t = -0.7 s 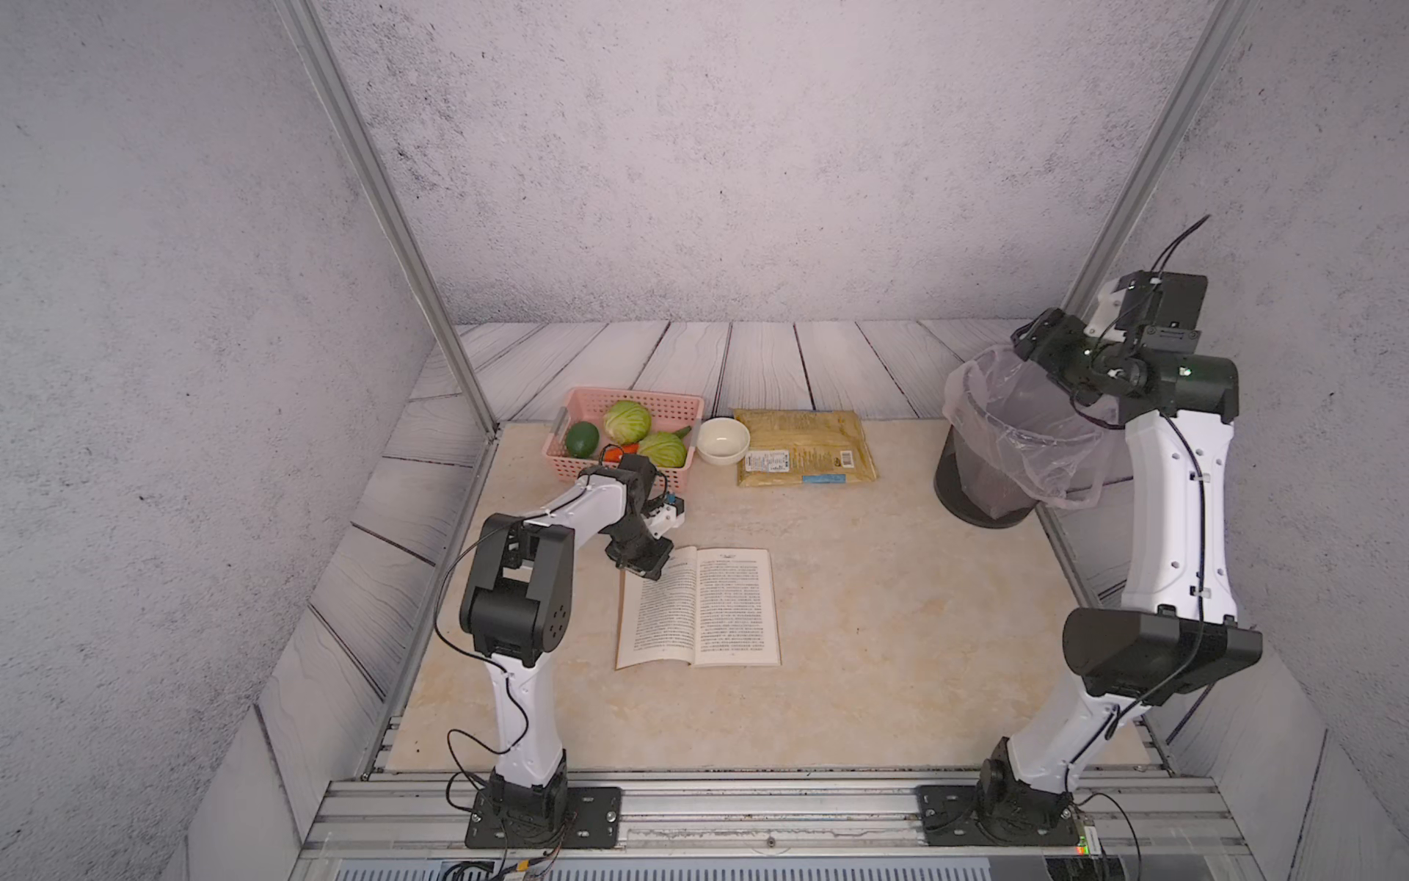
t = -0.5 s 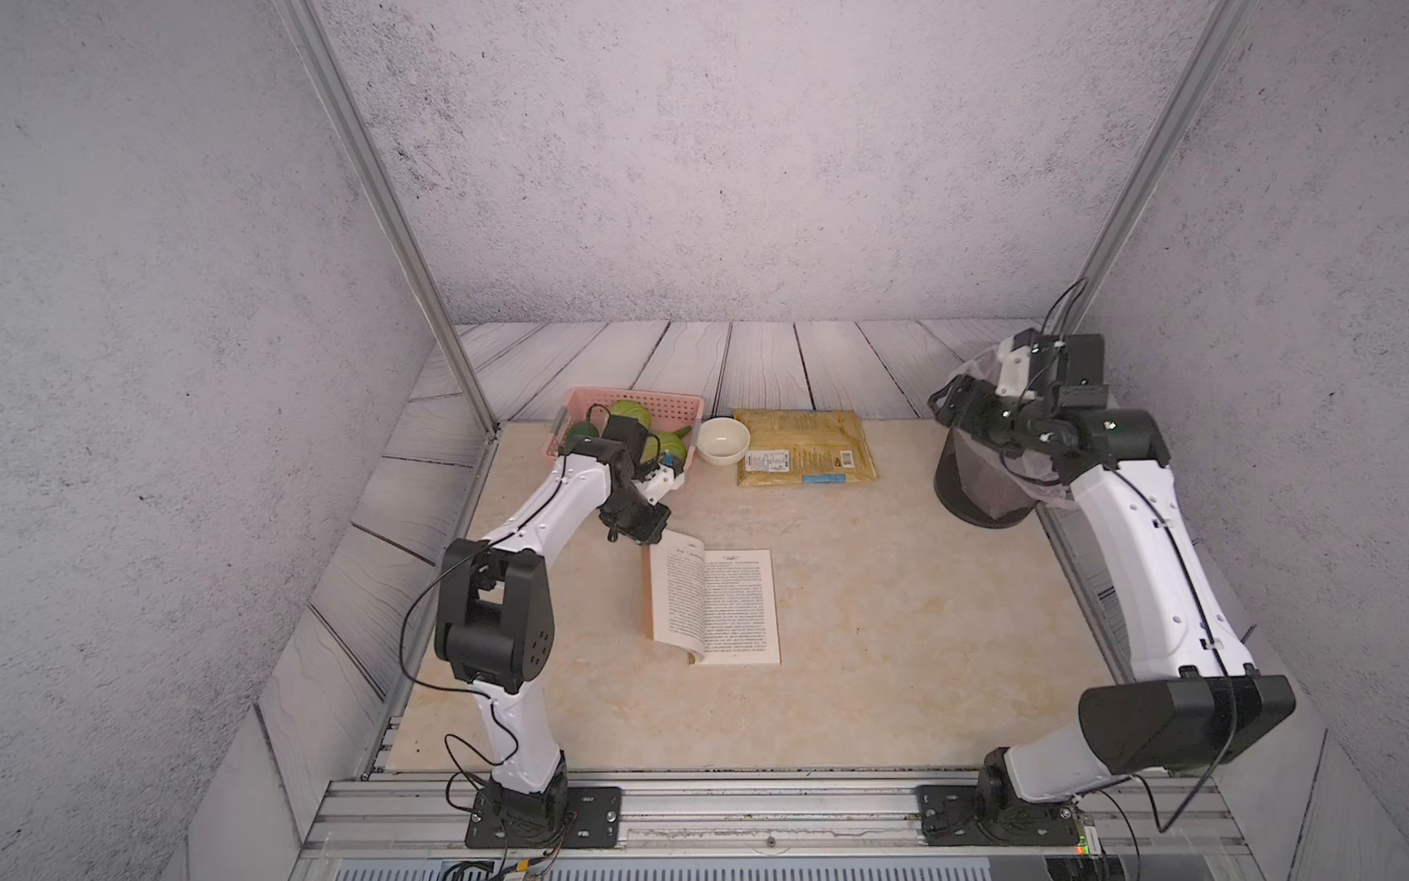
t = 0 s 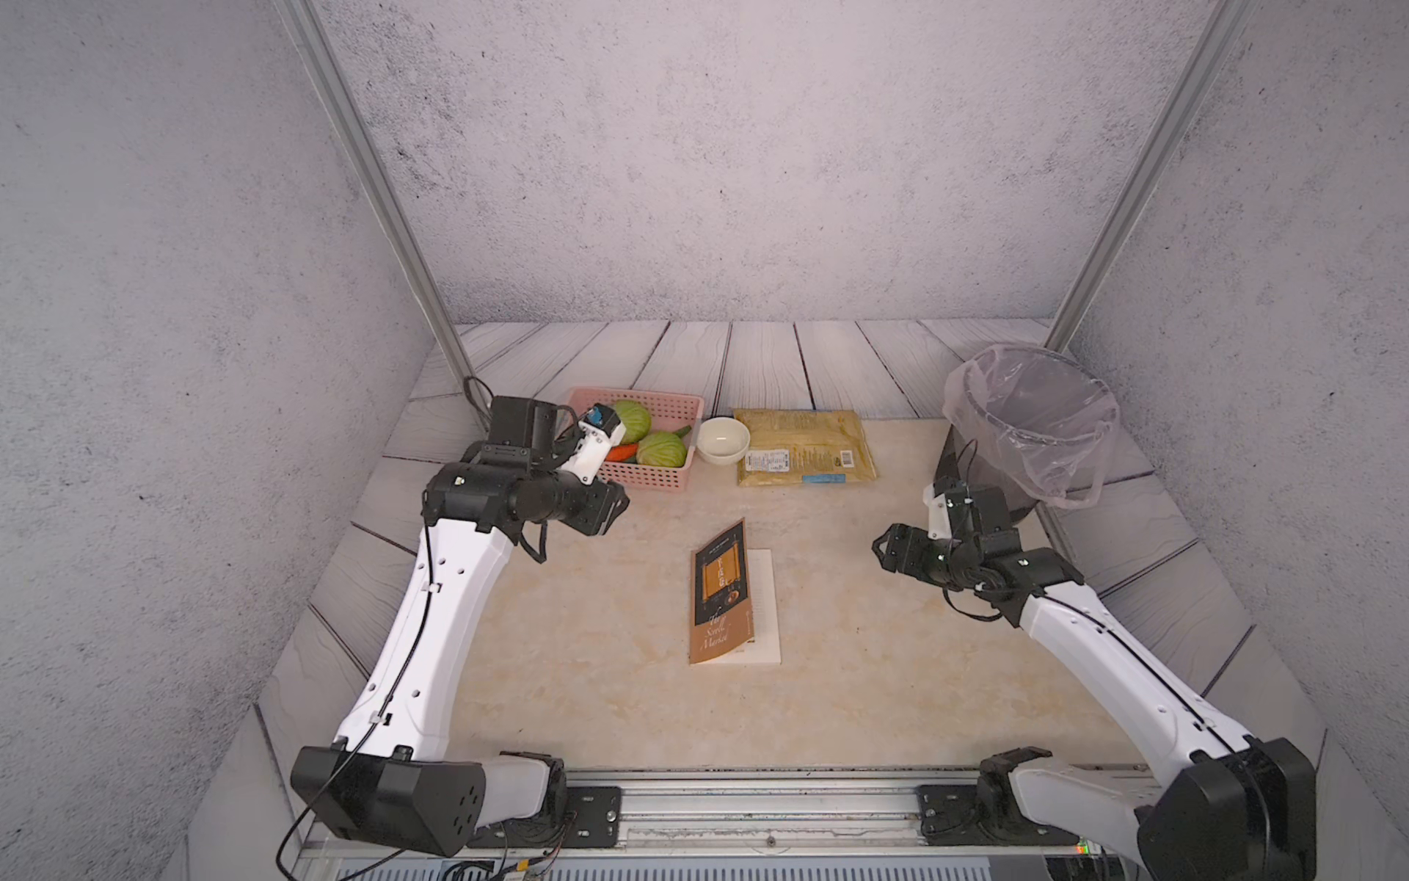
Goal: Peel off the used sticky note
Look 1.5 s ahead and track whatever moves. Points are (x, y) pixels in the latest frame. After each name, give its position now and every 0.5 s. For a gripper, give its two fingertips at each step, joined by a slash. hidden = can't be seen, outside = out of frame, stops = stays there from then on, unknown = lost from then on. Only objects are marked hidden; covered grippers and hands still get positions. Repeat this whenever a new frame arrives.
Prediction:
robot's left gripper: (595, 489)/(626, 504) (581, 571)/(625, 587) (567, 545)/(620, 556) (547, 540)/(601, 541)
robot's right gripper: (876, 545)/(917, 559) (890, 556)/(938, 570) (932, 546)/(991, 555) (938, 550)/(993, 558)

